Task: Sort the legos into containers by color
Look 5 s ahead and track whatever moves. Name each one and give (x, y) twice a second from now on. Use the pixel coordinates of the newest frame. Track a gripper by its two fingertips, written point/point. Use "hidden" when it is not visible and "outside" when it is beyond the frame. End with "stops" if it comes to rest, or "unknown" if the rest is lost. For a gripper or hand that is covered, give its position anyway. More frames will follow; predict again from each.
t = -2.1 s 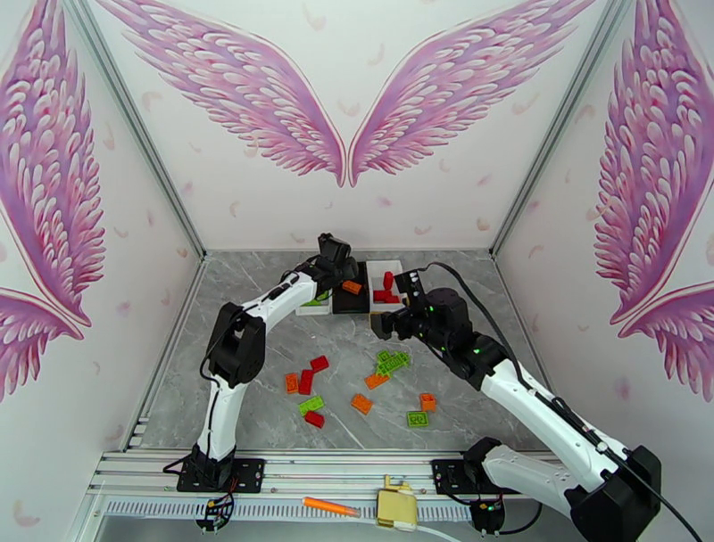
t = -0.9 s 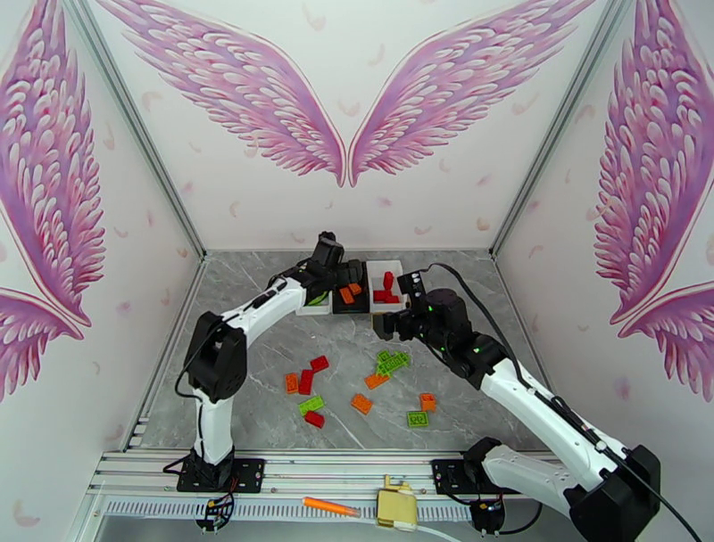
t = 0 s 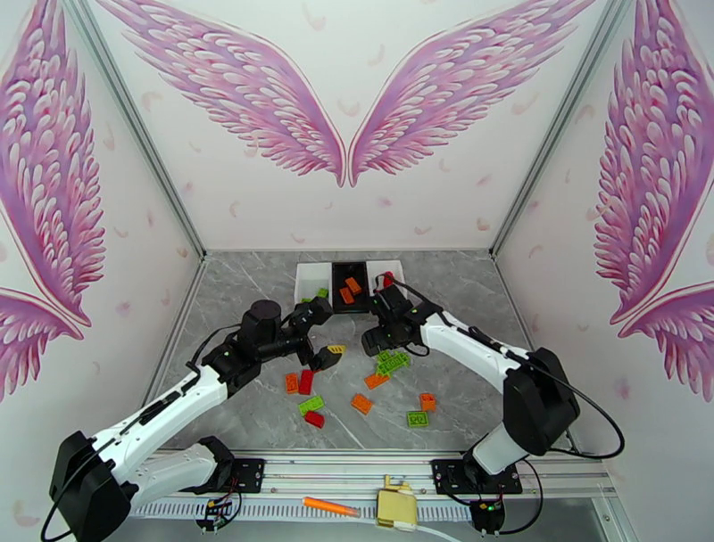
small green lego brick: (384, 357) (384, 357) hidden hidden hidden hidden hidden (319, 280) stops
left gripper: (310, 310)/(343, 349) (311, 315)/(341, 360) (311, 318)/(341, 362) (307, 319)/(337, 366) (293, 322)/(327, 362) (277, 325)/(316, 358) (269, 328)/(309, 348) (271, 345)/(304, 347) (277, 362)/(305, 363) stops
right gripper: (367, 345)/(394, 337) (370, 353)/(392, 346) (375, 358)/(388, 352) (368, 335)/(381, 331) (342, 307)/(355, 303) (316, 280)/(331, 276) (314, 281)/(340, 276) (330, 297)/(359, 287) (340, 317)/(371, 301) stops

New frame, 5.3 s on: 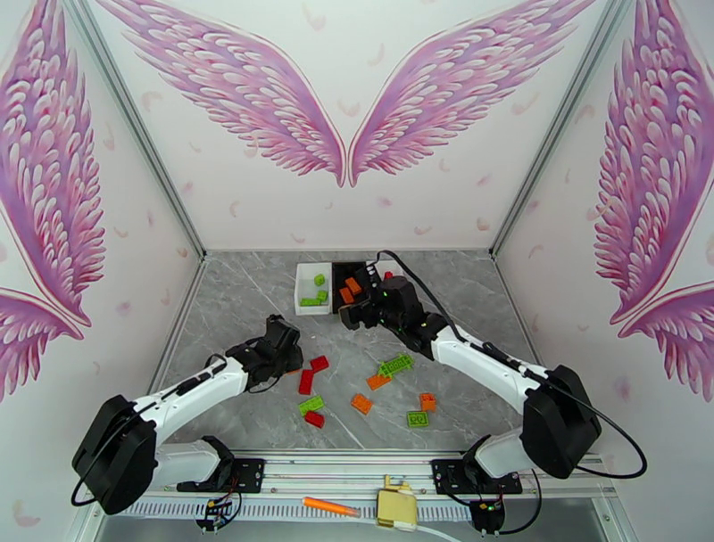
orange lego brick: (292, 365) hidden hidden hidden hidden hidden (341, 283) (341, 283) (341, 283) (341, 283) hidden
long green lego brick: (395, 366) (395, 366) (395, 366) (395, 366) (395, 366) (395, 366) (395, 366) (396, 366) (399, 367) (384, 335) (335, 297)
left gripper: (284, 362)/(300, 364) (310, 310)/(326, 311) (333, 274)/(349, 275) (337, 271)/(354, 271) (327, 273)/(356, 277) (318, 293)/(348, 319) (311, 310)/(342, 353) (312, 314)/(341, 358) (311, 317)/(340, 361) (296, 320)/(330, 360) (271, 331)/(314, 364)
right gripper: (343, 314)/(373, 299) (353, 317)/(385, 303) (359, 317)/(392, 304) (366, 315)/(399, 304) (372, 317)/(405, 308) (379, 335)/(406, 335) (385, 351)/(406, 359) (385, 357)/(407, 369) (391, 361)/(407, 369) (375, 329)/(391, 336) (329, 292)/(344, 296)

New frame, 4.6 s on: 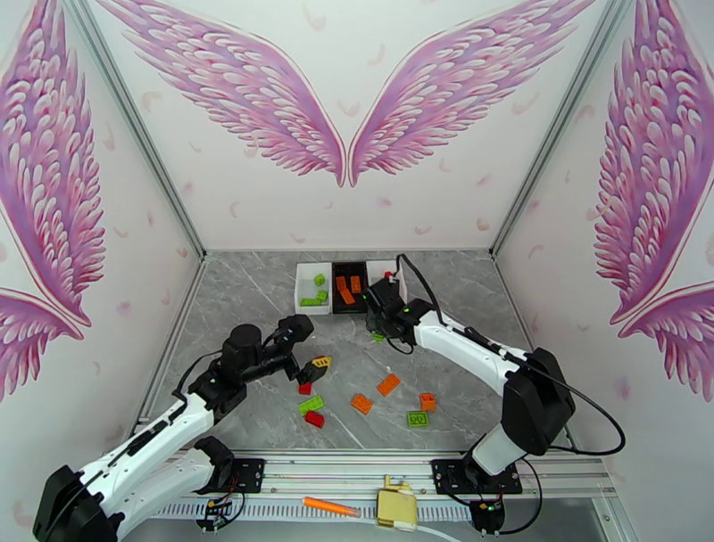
long green lego brick: (382, 330) (328, 292) hidden (311, 289) stops
long red lego brick: (306, 381) (306, 381) (306, 381) (306, 381) (306, 381) (306, 381) hidden hidden hidden (374, 283) (381, 273)
left gripper: (293, 320)/(329, 360) (268, 332)/(311, 365) (267, 332)/(310, 364) (265, 336)/(308, 356) (272, 349)/(311, 354) (293, 375)/(322, 377) (297, 383)/(318, 385) (300, 375)/(317, 377) (317, 351)/(332, 353) (349, 307)/(365, 309) (371, 277)/(386, 279)
right gripper: (373, 325)/(388, 331) (322, 287)/(337, 291) (308, 285)/(328, 287) (304, 286)/(329, 284) (328, 310)/(358, 302) (346, 323)/(377, 312) (347, 326)/(378, 314) (355, 318)/(388, 309) (368, 315)/(402, 308) (385, 317)/(423, 313) (395, 318)/(433, 316)

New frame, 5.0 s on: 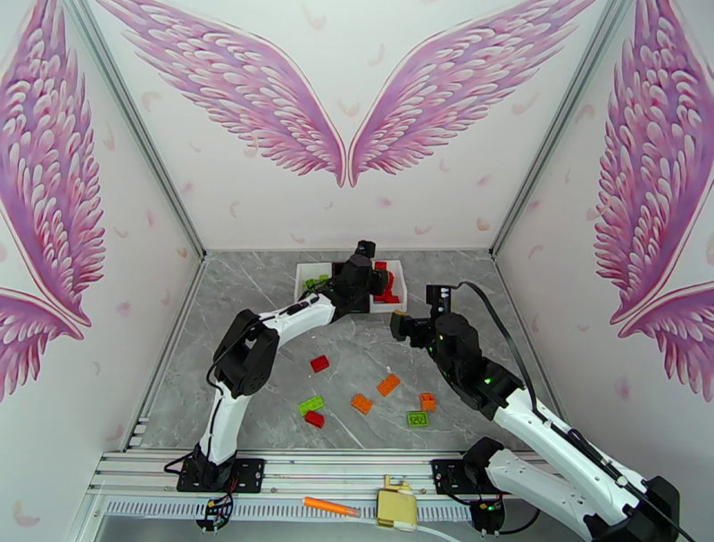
left gripper: (371, 277)/(386, 279) (369, 276)/(390, 279) (350, 276)/(379, 279) (295, 276)/(327, 276) (251, 281)/(284, 275) (249, 285)/(282, 279) (247, 289)/(280, 283) (249, 291)/(283, 285) (270, 292)/(308, 294) (291, 296)/(330, 312) (301, 298)/(338, 321)
right gripper: (395, 318)/(433, 316) (394, 319)/(432, 316) (383, 323)/(420, 318) (343, 343)/(373, 331) (307, 369)/(329, 354) (310, 369)/(328, 356) (312, 369)/(327, 359) (317, 363)/(330, 354) (348, 329)/(362, 322) (378, 302)/(393, 298) (377, 288)/(397, 286)

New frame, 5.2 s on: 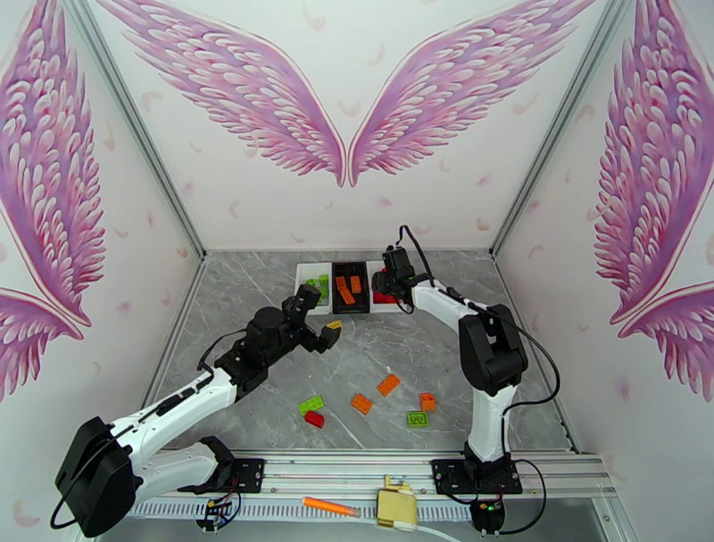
orange lego brick: (361, 404) (361, 404) (361, 404) (361, 404) (363, 404) (366, 395) (364, 363) (358, 319) (351, 276) (353, 280) (357, 294)
left gripper: (303, 299)/(339, 323) (328, 328)/(343, 366) (350, 355)/(347, 400) (369, 384)/(353, 419) (367, 393)/(356, 414) (366, 388)/(360, 403) (362, 358)/(362, 371) (352, 317)/(358, 327) (342, 277)/(355, 283) (341, 274)/(357, 280) (329, 276)/(354, 289)
right gripper: (375, 284)/(396, 283) (382, 299)/(409, 295) (387, 310)/(419, 303) (392, 313)/(425, 306) (393, 314)/(427, 307) (394, 313)/(428, 306) (390, 313)/(424, 303) (382, 316)/(415, 301) (373, 318)/(406, 299) stops

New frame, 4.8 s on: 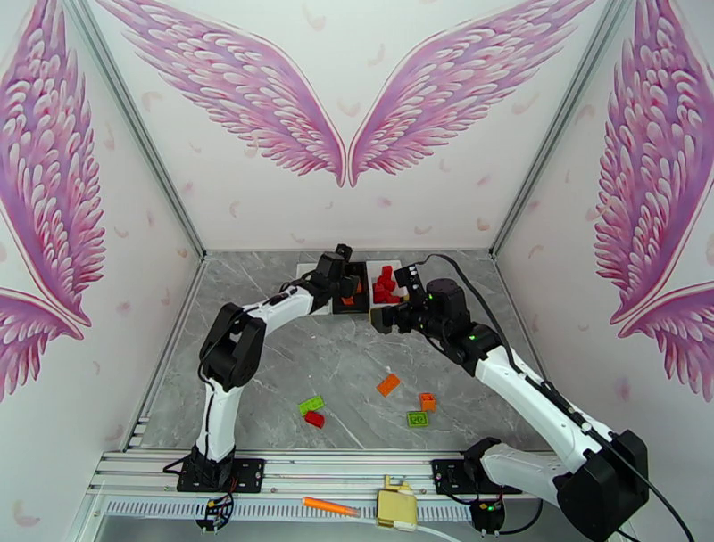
orange lego brick: (388, 385) (388, 385) (388, 385) (388, 385) hidden hidden hidden hidden (350, 288) stops
left gripper: (336, 274)/(358, 284) (316, 279)/(345, 298) (309, 311)/(339, 346) (312, 333)/(336, 379) (320, 344)/(337, 394) (320, 345)/(337, 395) (314, 342)/(335, 390) (308, 340)/(333, 385) (304, 338)/(331, 381) (312, 337)/(337, 381) (327, 337)/(347, 385)
right gripper: (374, 316)/(406, 299) (375, 319)/(407, 308) (366, 356)/(397, 352) (365, 376)/(395, 380) (368, 382)/(396, 391) (374, 383)/(393, 391) (365, 358)/(381, 366) (354, 314)/(369, 320) (344, 288)/(363, 293) (358, 304)/(382, 306) (387, 336)/(415, 335)

